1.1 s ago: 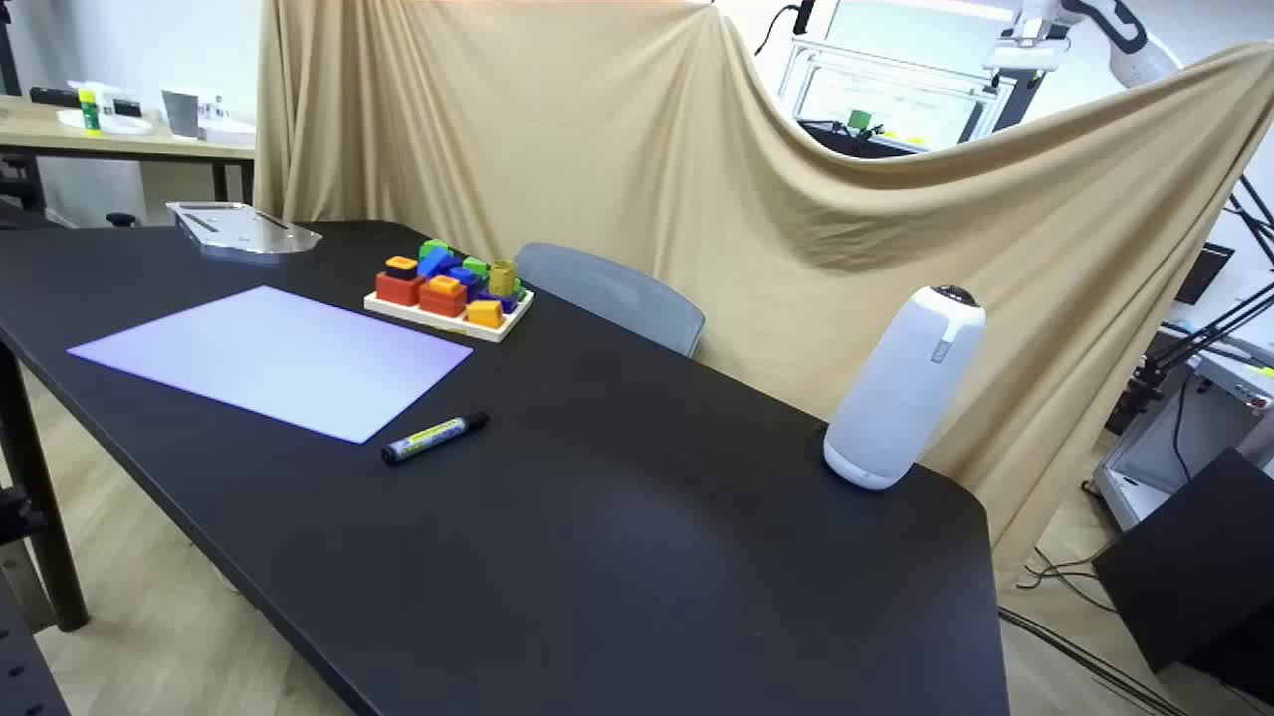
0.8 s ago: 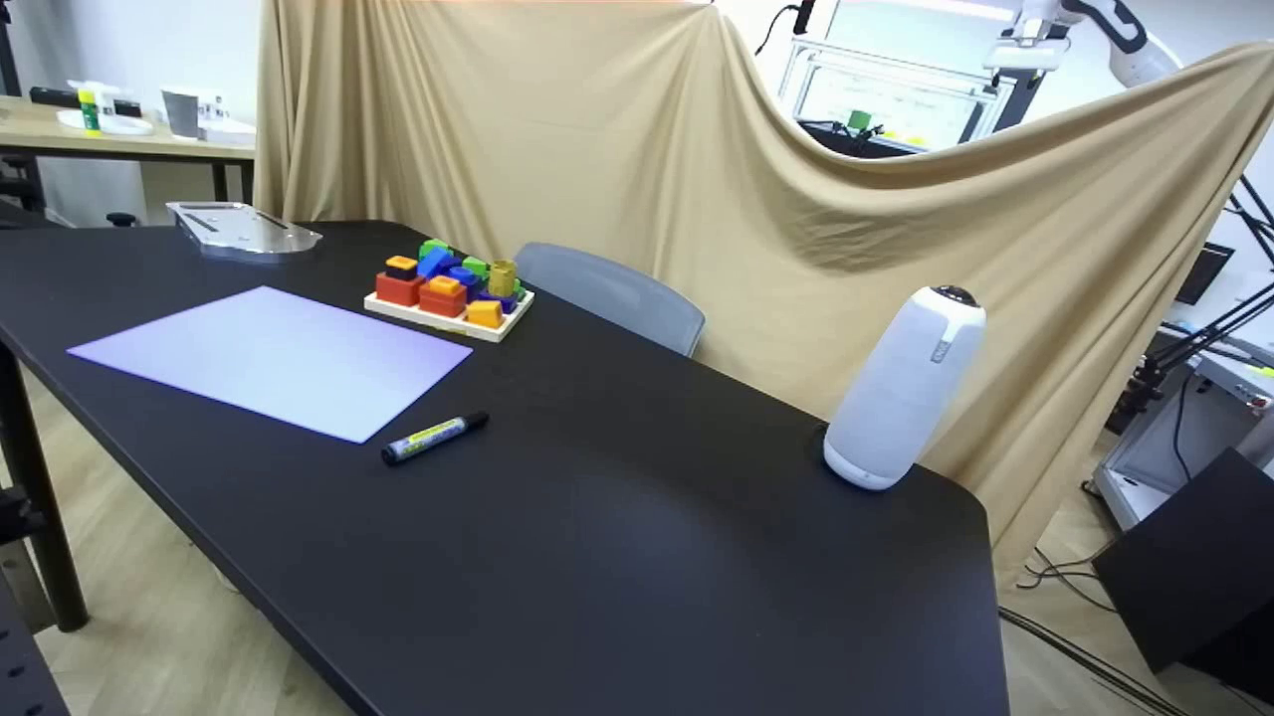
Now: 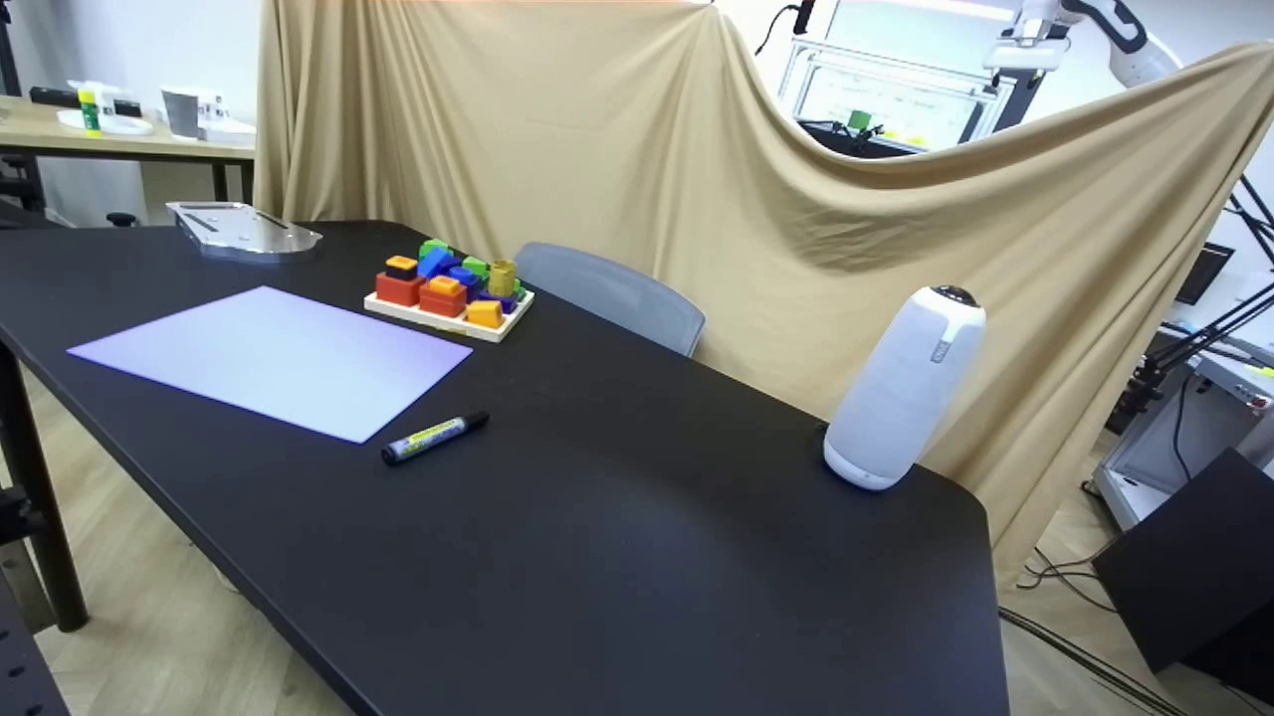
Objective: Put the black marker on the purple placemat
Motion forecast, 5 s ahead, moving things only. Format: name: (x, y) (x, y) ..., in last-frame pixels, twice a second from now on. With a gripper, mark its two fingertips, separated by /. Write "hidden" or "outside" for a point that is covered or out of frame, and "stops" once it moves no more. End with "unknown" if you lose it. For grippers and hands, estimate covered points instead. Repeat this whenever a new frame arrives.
black robot gripper: outside outside (386, 113)/(456, 139) (383, 142)/(454, 172) (384, 215)/(447, 256) (360, 301)/(417, 351) (361, 327)/(415, 378) (377, 364)/(429, 415) (387, 398)/(436, 455) (409, 417)/(452, 468) (424, 431)/(451, 468)

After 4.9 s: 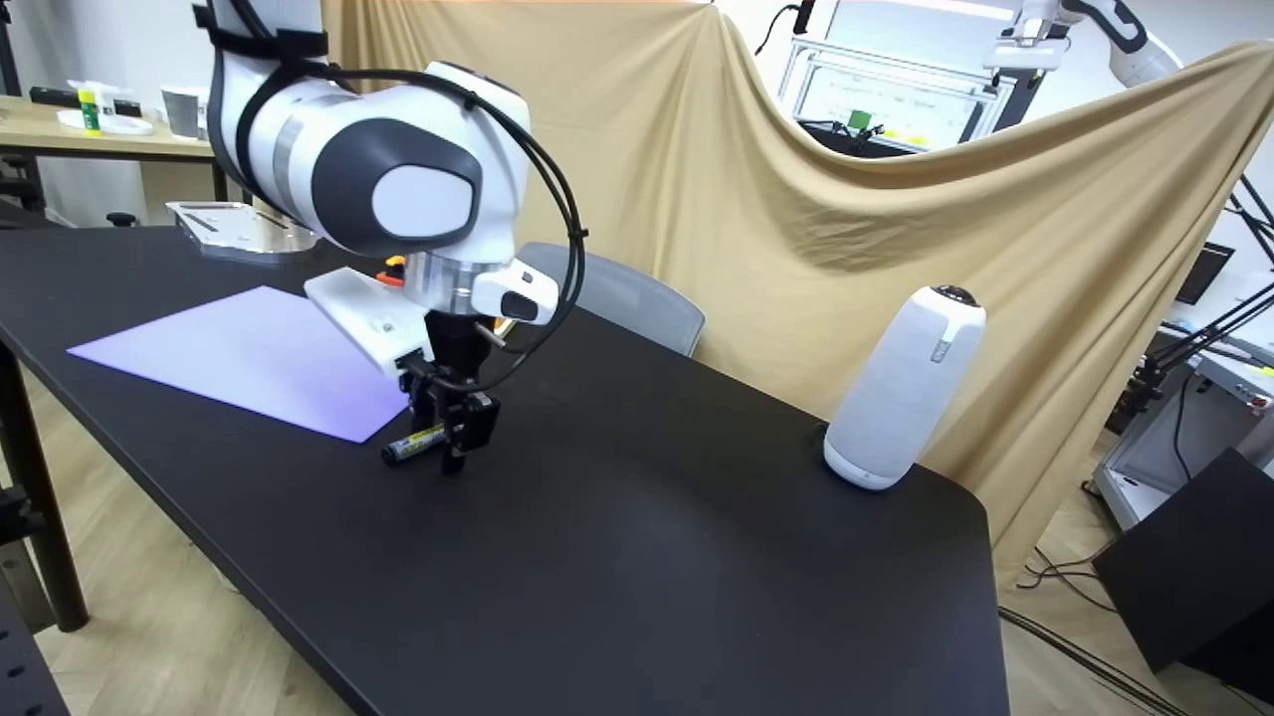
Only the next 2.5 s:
black marker: (434, 438) (441, 432) (432, 399) (390, 343) (357, 332) (358, 364)
black robot gripper: (422, 430)/(452, 471) (433, 427)/(445, 444) (426, 395)/(438, 411) (384, 339)/(396, 355) (351, 328)/(363, 344) (352, 360)/(364, 376)

